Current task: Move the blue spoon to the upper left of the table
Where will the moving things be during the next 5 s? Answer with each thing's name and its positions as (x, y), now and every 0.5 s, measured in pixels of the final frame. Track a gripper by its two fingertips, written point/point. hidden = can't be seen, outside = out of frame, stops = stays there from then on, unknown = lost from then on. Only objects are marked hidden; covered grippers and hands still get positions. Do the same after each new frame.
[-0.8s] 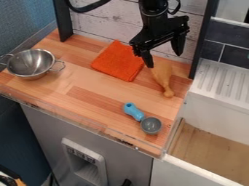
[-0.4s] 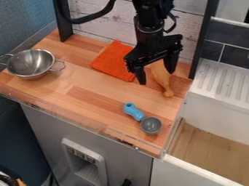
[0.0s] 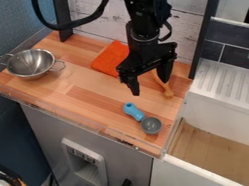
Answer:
blue and gray spoon: (143, 118) (143, 118) (147, 117) (150, 116) (143, 103) (122, 66) (97, 43) (81, 42) (74, 47) (73, 50) (72, 52)
black robot gripper: (136, 95)/(165, 83) (132, 112)/(160, 101) (137, 119)/(156, 111) (141, 123)/(153, 118) (134, 110)/(146, 104) (114, 74)/(126, 68) (90, 50)/(101, 45) (76, 48)/(85, 44) (69, 53)/(77, 48) (67, 57)/(82, 50) (67, 49)/(88, 41)

